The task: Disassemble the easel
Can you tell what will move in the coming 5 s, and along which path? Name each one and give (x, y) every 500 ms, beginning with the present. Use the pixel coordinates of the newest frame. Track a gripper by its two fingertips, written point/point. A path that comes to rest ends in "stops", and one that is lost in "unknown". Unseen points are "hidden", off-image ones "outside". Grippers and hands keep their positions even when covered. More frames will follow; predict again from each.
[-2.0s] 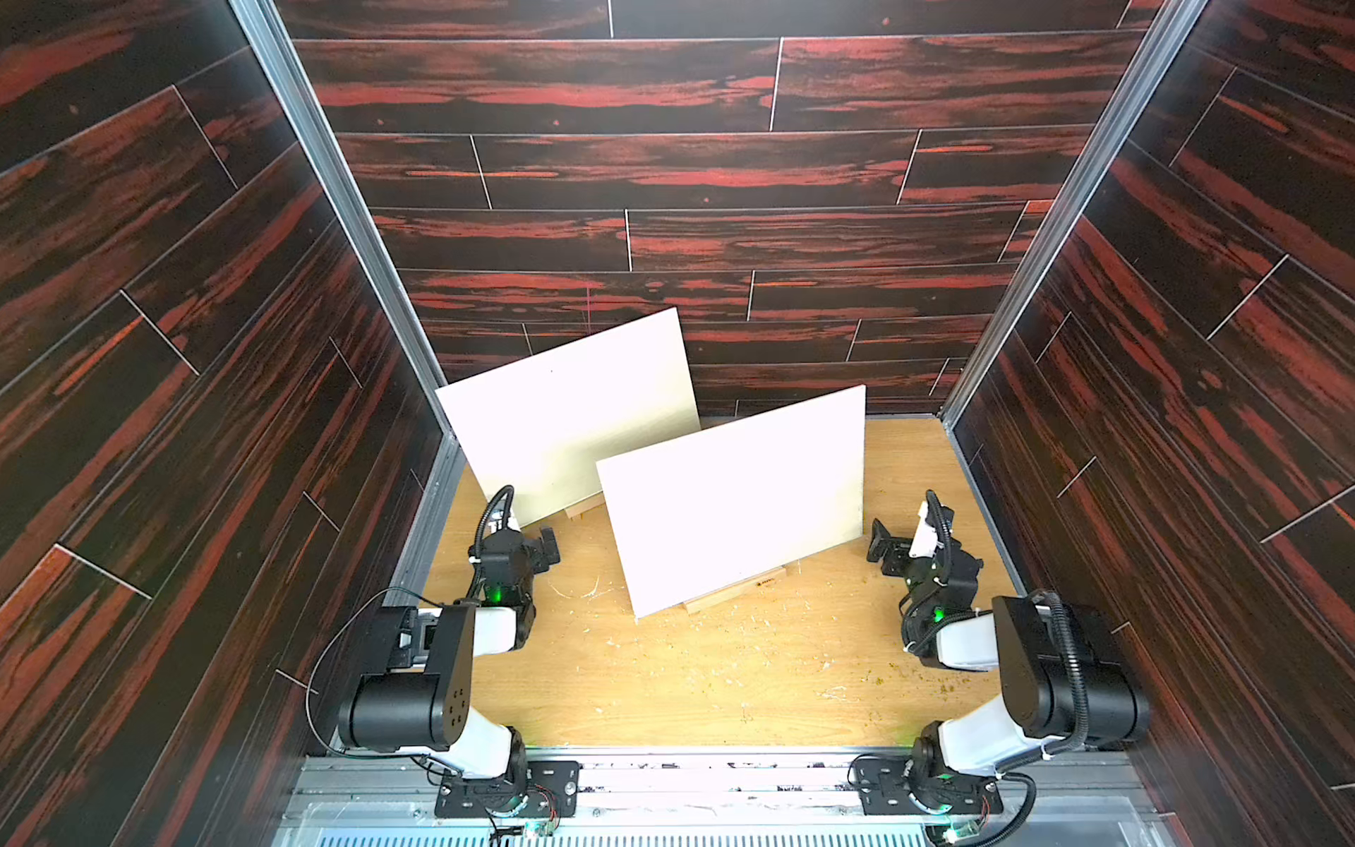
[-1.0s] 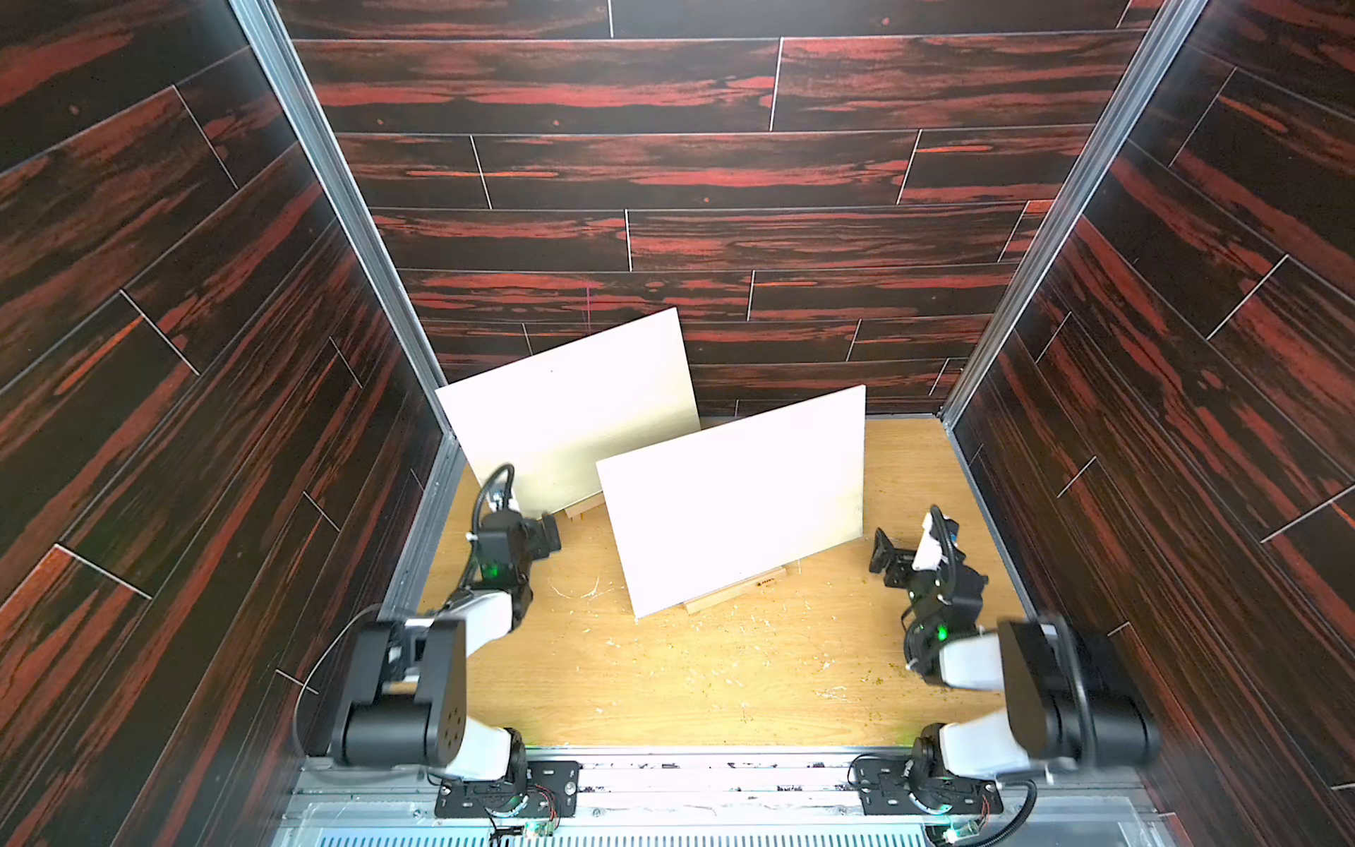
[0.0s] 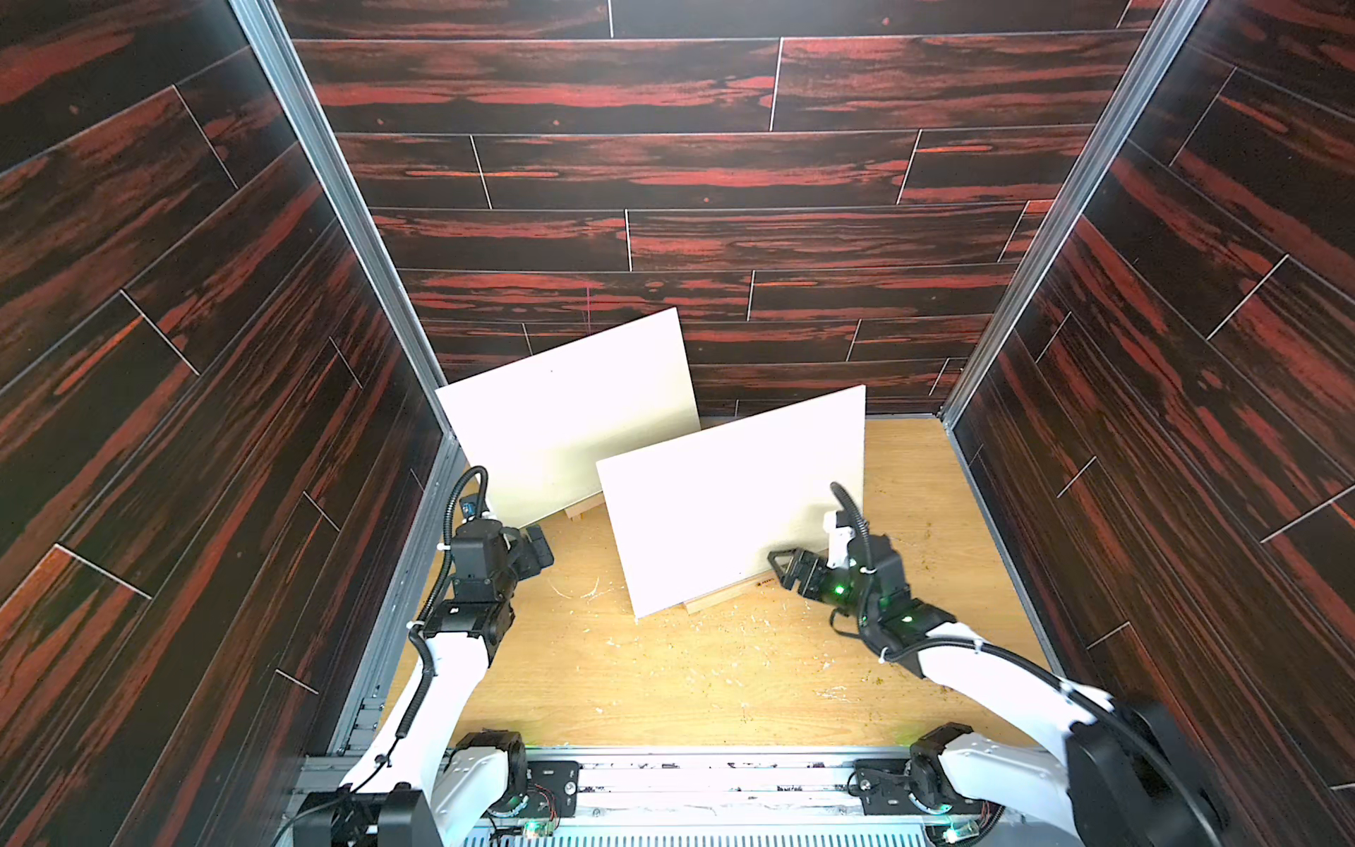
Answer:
white board: (739, 500) (739, 500) (739, 500) (732, 502) (721, 506) (720, 506) (720, 506) (720, 506) (720, 506) (720, 504) (707, 492)
small wooden easel: (730, 538) (730, 538) (730, 538) (723, 539) (710, 542) (709, 542) (709, 542) (709, 542) (709, 542) (709, 542) (700, 530)
robot's left gripper: (488, 547)/(537, 530) (492, 559)/(541, 541) (495, 559)/(544, 542) (497, 564)/(546, 547) (487, 567)/(538, 549) (513, 555)/(561, 549) (563, 559)/(599, 564) (594, 544)/(616, 549) (612, 536)/(628, 541) (615, 535)/(627, 538) (628, 531)/(631, 533)
robot's right gripper: (770, 556)/(801, 567) (767, 568)/(788, 580) (763, 568)/(778, 577) (765, 570)/(773, 578) (752, 574)/(760, 585) (749, 585)/(769, 600) (758, 589)/(780, 593) (768, 584)/(787, 586) (769, 577)/(785, 579) (784, 567)/(797, 569) (794, 562)/(806, 565)

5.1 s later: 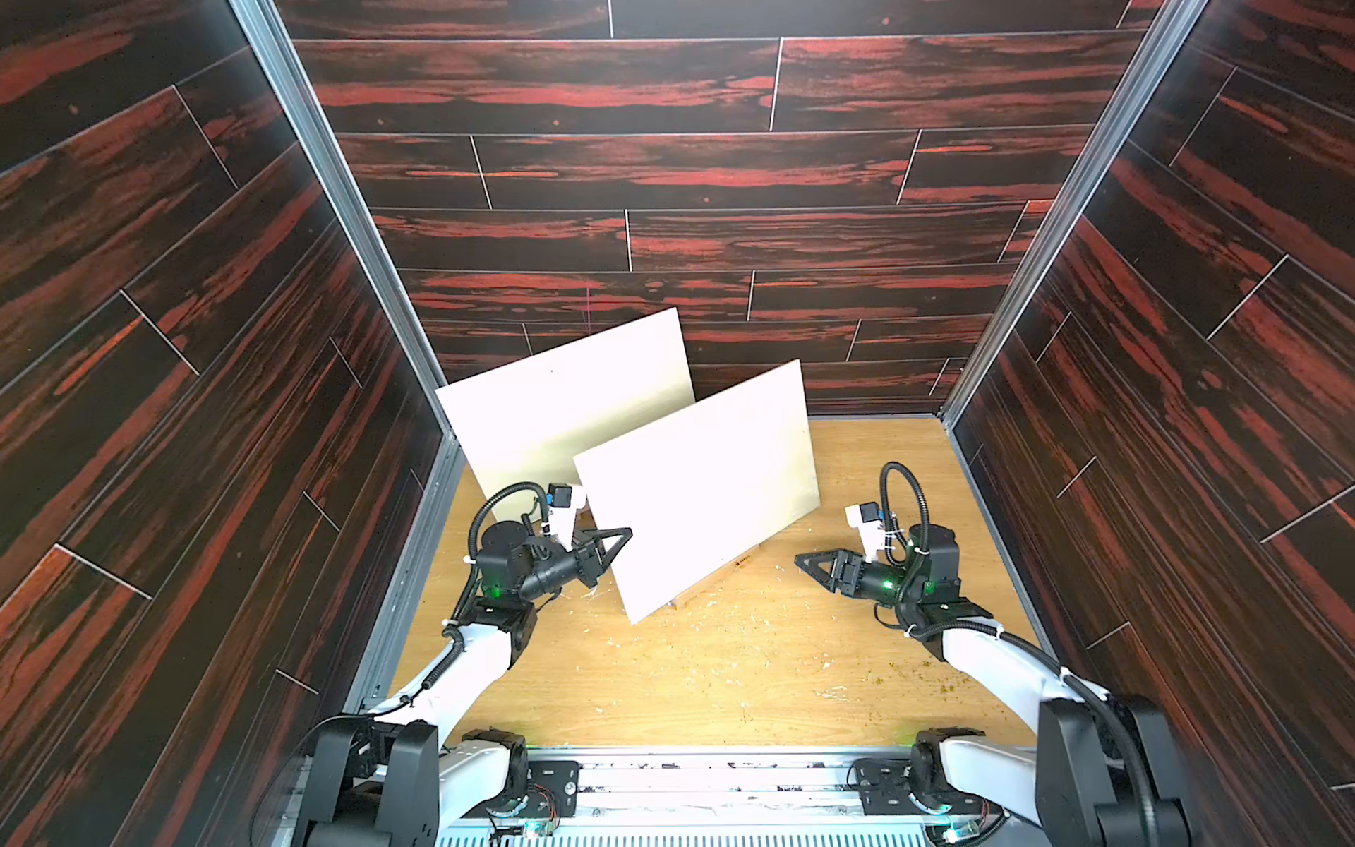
white board: (703, 487) (705, 485) (705, 483) (705, 483) (702, 479) (696, 474) (691, 469) (691, 475) (706, 501) (726, 534) (724, 547)
robot's left gripper: (626, 530)/(629, 531) (628, 527)/(631, 528) (628, 526)/(631, 527) (628, 525)/(631, 527) (627, 523)/(630, 525) (624, 520)/(627, 522) (621, 517)/(625, 519) (620, 521)/(624, 522) (633, 546)/(636, 547) (649, 573)/(652, 574) (641, 578)/(645, 580)
robot's right gripper: (796, 559)/(809, 563) (799, 534)/(817, 548) (796, 506)/(809, 523) (789, 499)/(798, 517) (790, 495)/(796, 512) (786, 485)/(792, 502) (785, 478)/(790, 496) (783, 478)/(787, 494) (804, 506)/(809, 523) (813, 561)/(822, 582) (810, 578)/(815, 596)

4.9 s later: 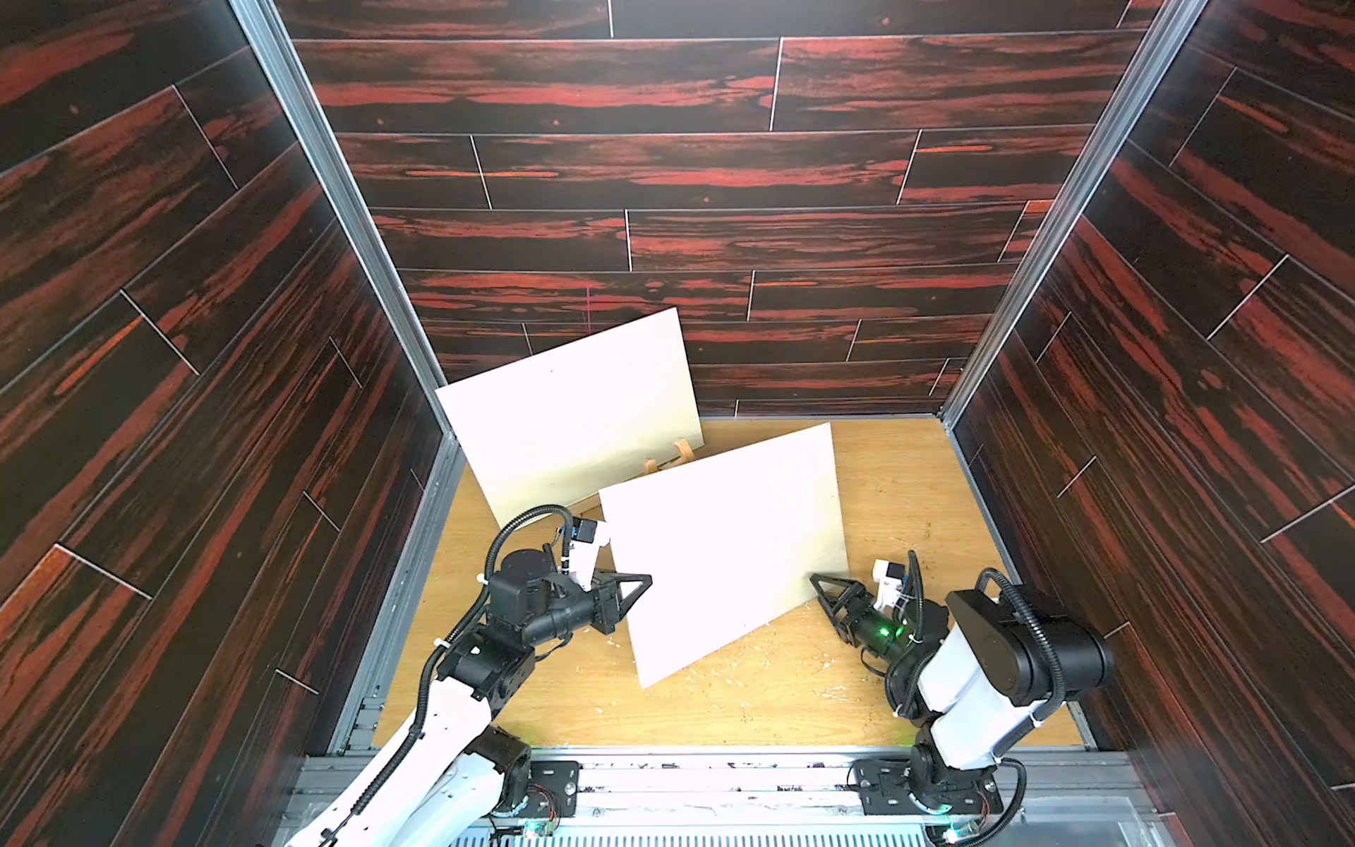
white board: (726, 548) (716, 544) (716, 544) (725, 538) (730, 538) (734, 551) (737, 582) (741, 618) (766, 623) (801, 624) (857, 618)
robot's left gripper: (644, 577)/(648, 579) (637, 578)/(641, 580) (638, 577)/(643, 578) (647, 566)/(651, 567) (650, 564)/(653, 565) (648, 569)/(652, 569) (645, 592)/(649, 591) (645, 612)/(650, 609) (667, 617)/(673, 614) (704, 619)/(710, 616) (753, 613)/(761, 611)
robot's right gripper: (812, 579)/(819, 597) (806, 567)/(809, 581) (825, 485)/(841, 494) (827, 485)/(844, 494) (820, 498)/(832, 505) (821, 518)/(837, 522) (818, 561)/(843, 568) (823, 600)/(856, 615) (821, 568)/(856, 587) (810, 562)/(836, 579) (809, 573)/(831, 587)

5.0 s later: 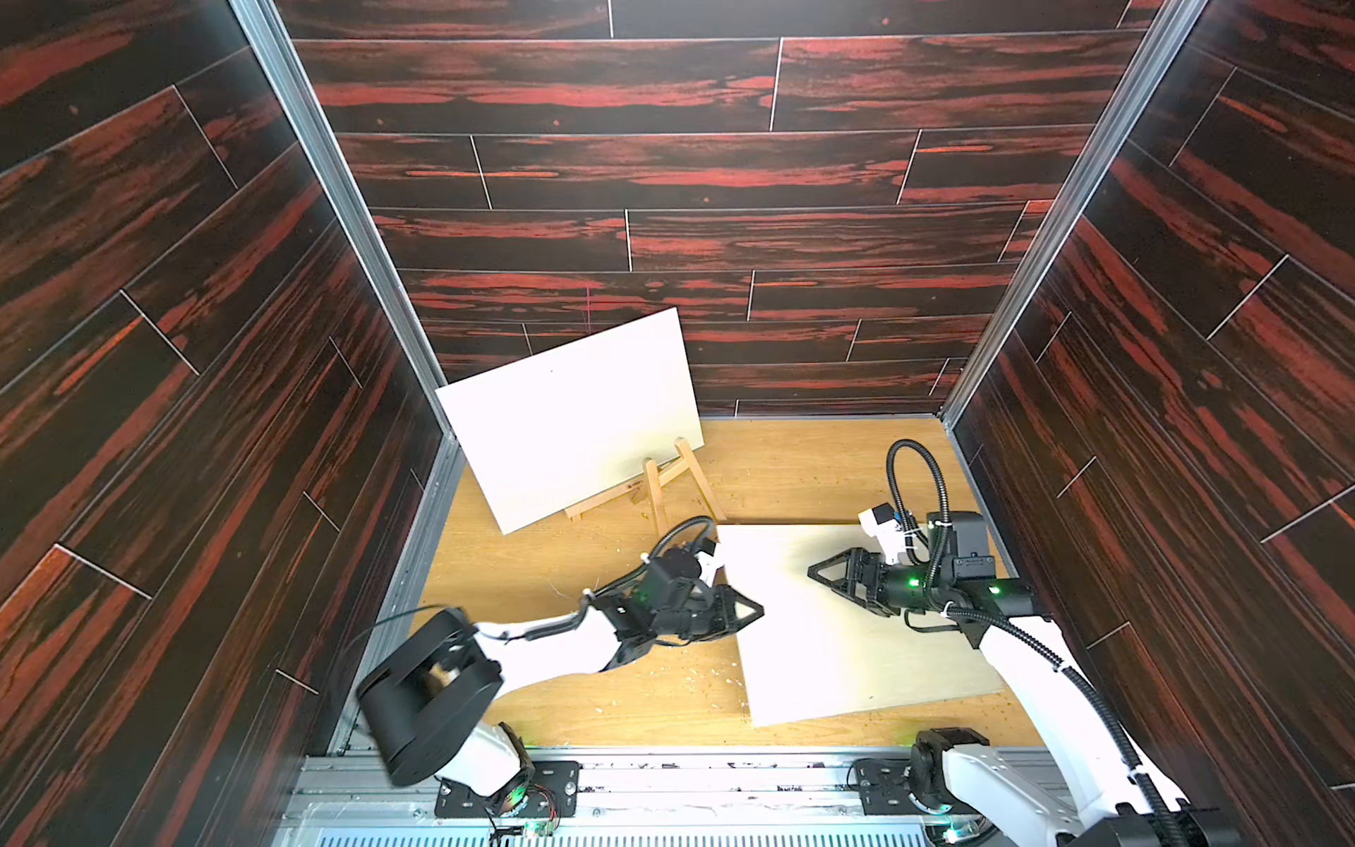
white board: (857, 618) (885, 611) stops
robot's left gripper: (753, 613)/(760, 611) (782, 605)/(789, 603) (792, 603)/(800, 600) (773, 615)/(789, 610) (753, 596)/(794, 593) (710, 600)/(758, 599) (645, 596)/(698, 596) (578, 596)/(632, 587) (569, 598)/(621, 585) stops
robot's right gripper: (809, 573)/(831, 587) (813, 576)/(835, 590) (824, 571)/(847, 587) (827, 571)/(849, 587) (827, 570)/(849, 586) (825, 561)/(846, 577) (770, 546)/(799, 549) (718, 516)/(747, 507) (696, 510)/(718, 498) (693, 506)/(708, 496) (694, 513)/(705, 504)

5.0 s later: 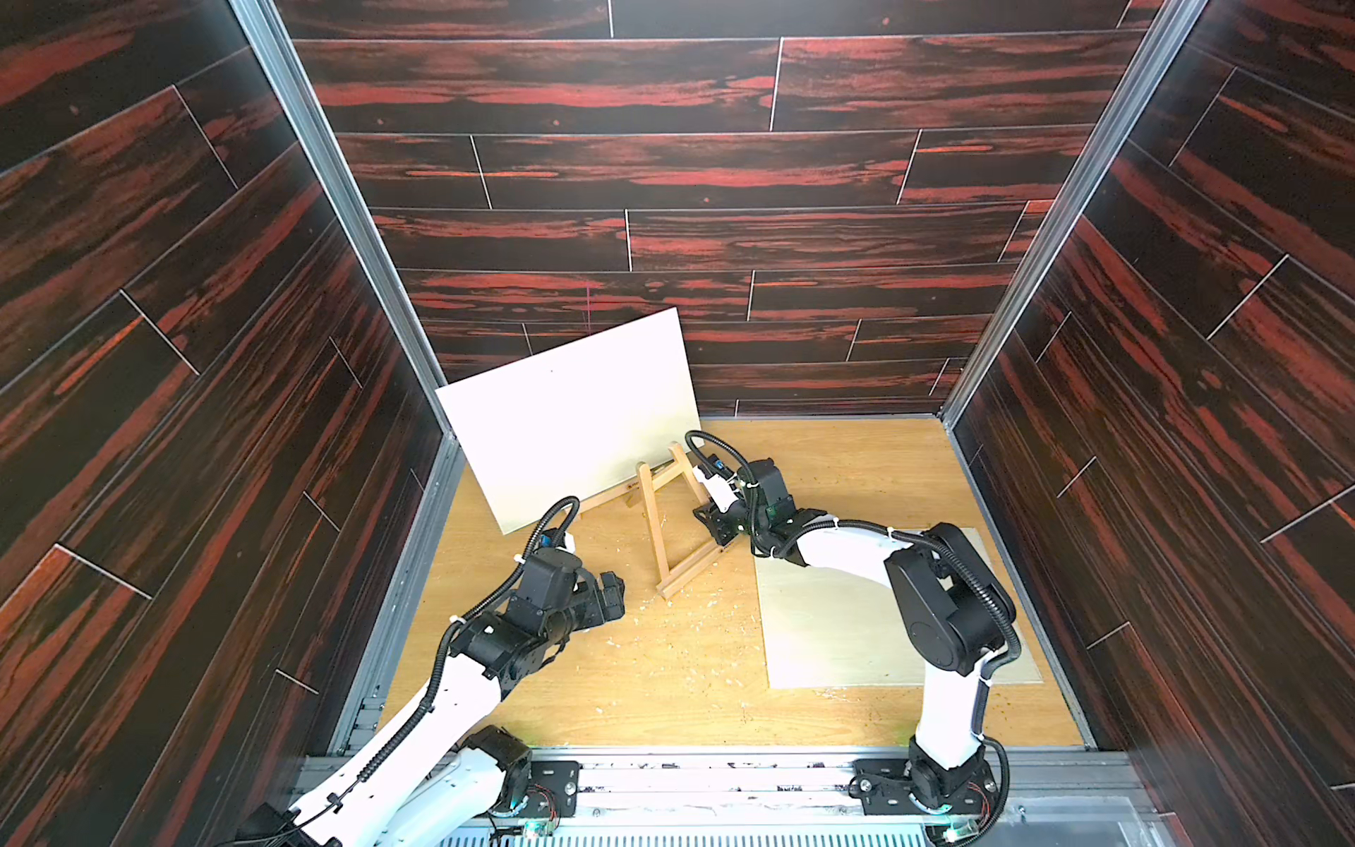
small wooden easel: (684, 521) (684, 521) (685, 524) (688, 543) (690, 544) (690, 533) (686, 570) (685, 622) (679, 620) stops
robot's left gripper: (570, 597)/(621, 584) (570, 597)/(620, 583) (563, 591)/(612, 575) (579, 565)/(620, 548) (627, 535)/(644, 524) (672, 554)/(685, 547) (674, 579)/(687, 573) (668, 618)/(682, 613) (621, 625)/(640, 617) (572, 626)/(597, 616) (571, 621)/(597, 611)
robot's right gripper: (694, 513)/(704, 505) (698, 513)/(705, 507) (702, 517)/(708, 510) (707, 531)/(714, 523) (709, 537)/(716, 530) (708, 526)/(716, 519) (698, 571)/(707, 566) (708, 618)/(716, 613) (706, 616)/(716, 612) (693, 618)/(703, 615) (682, 620)/(702, 615)

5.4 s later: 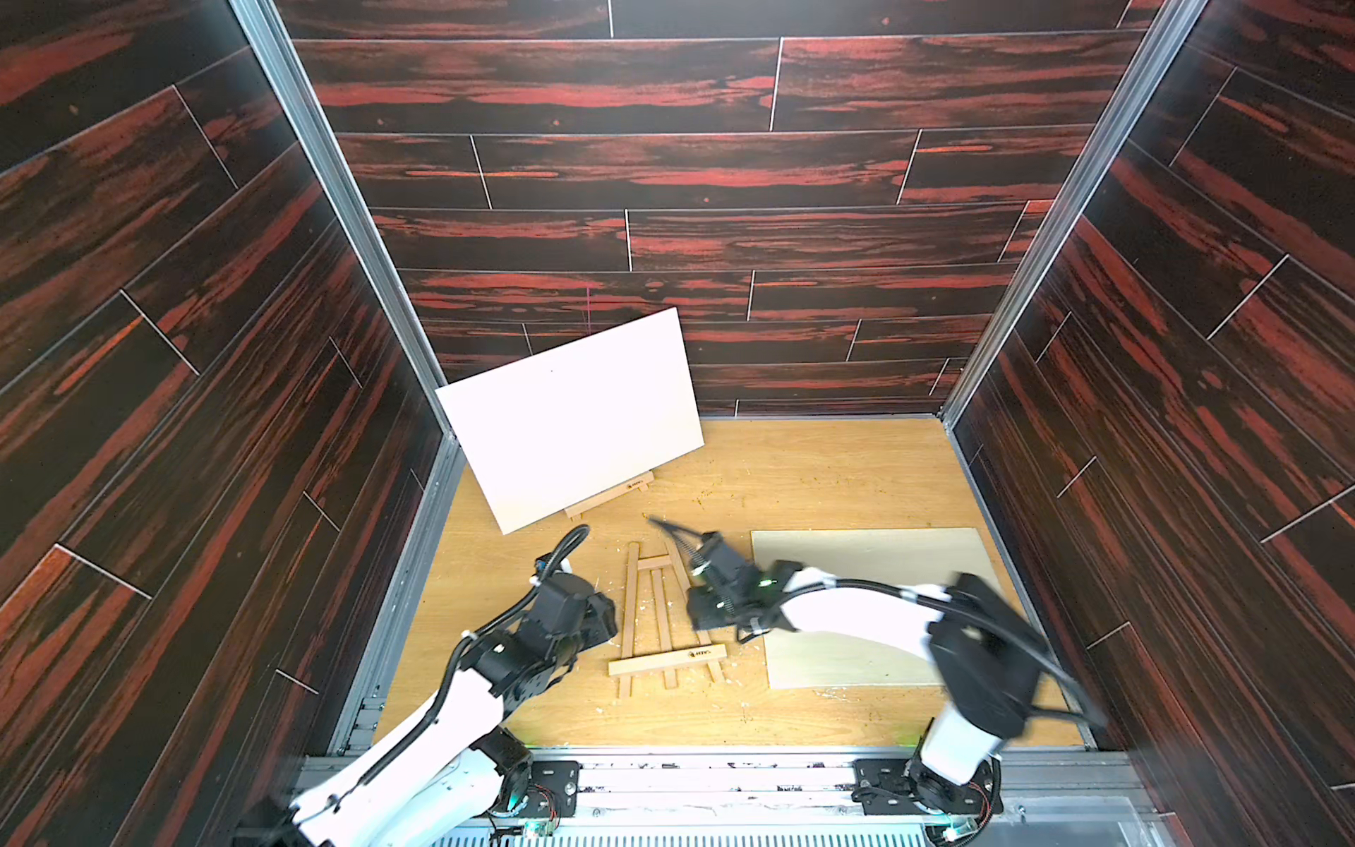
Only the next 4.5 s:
small wooden easel: (665, 620) (665, 620) (665, 620) (641, 627) (605, 634) (549, 638) (542, 639) stops
robot's left gripper: (582, 619)/(613, 606) (656, 605)/(689, 594) (686, 622)/(712, 615) (691, 628)/(704, 625) (634, 643)/(645, 639) (575, 645)/(586, 641) (566, 648)/(578, 643) (550, 643)/(582, 632) (543, 614)/(588, 595) (546, 611)/(591, 591)
robot's right gripper: (690, 610)/(720, 605) (740, 600)/(777, 603) (766, 608)/(802, 614) (767, 610)/(804, 616) (760, 610)/(795, 616) (738, 594)/(771, 600) (724, 587)/(757, 592) (703, 568)/(735, 574) (657, 520)/(685, 528) (617, 479)/(640, 492)

